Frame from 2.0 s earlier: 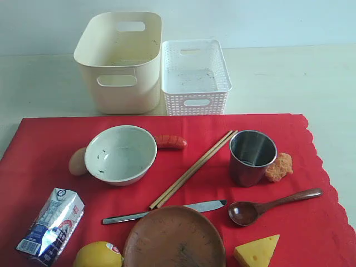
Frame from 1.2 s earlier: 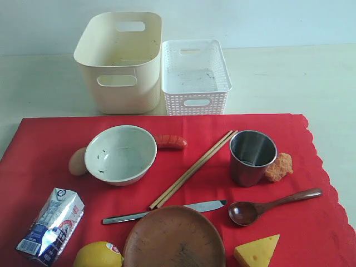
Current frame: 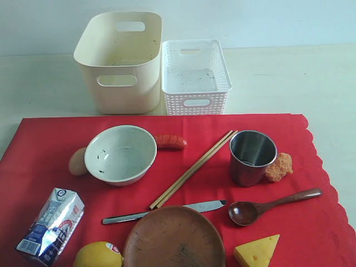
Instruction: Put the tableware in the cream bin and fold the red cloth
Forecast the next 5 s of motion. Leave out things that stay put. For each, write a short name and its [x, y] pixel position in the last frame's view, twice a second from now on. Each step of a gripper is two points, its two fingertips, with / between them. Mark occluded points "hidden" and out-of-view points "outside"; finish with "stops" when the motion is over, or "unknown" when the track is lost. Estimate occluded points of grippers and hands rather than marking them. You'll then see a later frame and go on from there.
orange fried chicken piece: [279, 167] [279, 167] [279, 167] [279, 167] [279, 167] [279, 167] [279, 167] [279, 167] [279, 168] [283, 167] [297, 161]
robot's right gripper: outside outside outside outside outside [329, 181]/[329, 181] [292, 165]/[313, 168] [274, 157]/[305, 150] [261, 167]/[288, 156] [266, 164]/[286, 157] [282, 149]/[302, 143]

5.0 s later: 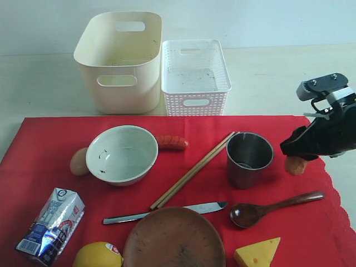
orange fried chicken piece: [297, 161] [303, 151] [303, 150] [295, 127] [284, 95] [253, 61] [209, 60] [207, 76] [210, 85] stops
robot's right gripper: [282, 149]/[302, 143] [290, 129]/[305, 125] [290, 128]/[305, 124] [289, 122]/[304, 120] [285, 94]/[300, 95] [251, 38]/[263, 39] [196, 34]/[209, 33] [197, 57]/[216, 54] [189, 53]/[218, 47] [262, 85]/[262, 85] [299, 106]/[299, 105]

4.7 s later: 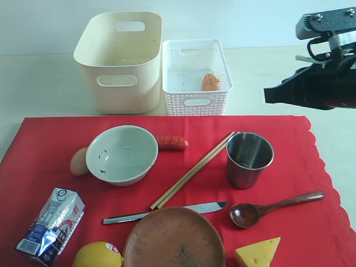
red sausage: [170, 143] [170, 143] [170, 143] [170, 143] [170, 143] [169, 143] [168, 142] [162, 130] [160, 100] [176, 66] [187, 60]
robot's right gripper: [283, 87]/[283, 87] [308, 123]/[308, 123] [285, 132]/[316, 129] [235, 154]/[276, 138] [212, 134]/[260, 113] [162, 140]/[193, 114] [167, 153]/[187, 121] [174, 145]/[181, 132] [174, 108]/[183, 94] [189, 76]/[203, 65] [190, 76]/[205, 71]

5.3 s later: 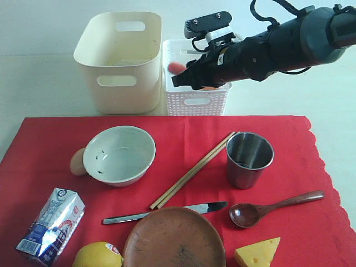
orange fried chicken piece: [210, 85] [205, 80] stops
red sausage: [184, 72] [202, 90] [203, 95] stops
yellow cheese wedge: [256, 254] [256, 254] [256, 254] [256, 254] [256, 254] [255, 253] [252, 251] [249, 249] [250, 248] [251, 246] [245, 225]
steel cup: [249, 160] [249, 160] [249, 160] [249, 160] [249, 160] [249, 160] [249, 160] [250, 163] [253, 166] stops
robot's right gripper: [185, 78]/[205, 72] [184, 73]/[214, 64] [219, 55]/[222, 54] [279, 107]/[279, 107] [303, 171]/[303, 171] [276, 201]/[276, 201] outside/[266, 238] outside/[255, 232] outside/[257, 234] outside/[268, 224] [245, 255]/[259, 233]

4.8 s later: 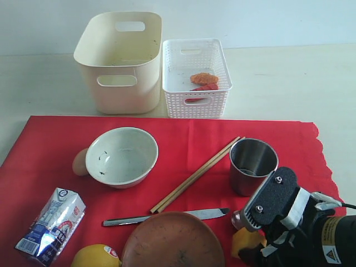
yellow cheese wedge: [251, 243] [231, 189] [210, 135] [195, 100] [189, 91] [184, 83] [179, 80] [179, 80] hidden [179, 80] hidden
robot's right gripper: [242, 261]/[263, 229] [244, 252]/[258, 232] [221, 179]/[239, 160] [180, 94]/[202, 76] [202, 63]/[222, 52] [187, 65]/[205, 63] [176, 43]/[197, 39] [146, 45]/[146, 45] [84, 180]/[90, 171] outside/[90, 230] outside/[99, 242]

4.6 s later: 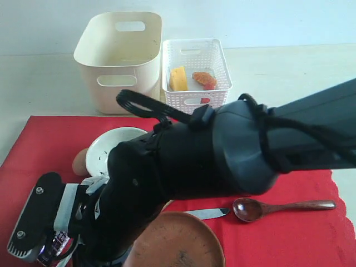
yellow lemon with sticker: hidden hidden [70, 201] [124, 110] [179, 71] [199, 73] hidden hidden [180, 85] [180, 85] hidden
robot's right gripper: outside/[94, 234] outside/[99, 242] [64, 260]/[77, 210] [120, 125]/[141, 95] [175, 74]/[199, 60] [191, 78]/[216, 69] [191, 75]/[217, 67] [186, 61]/[219, 54] [187, 47]/[203, 44] [137, 77]/[137, 77] [82, 143]/[83, 143]

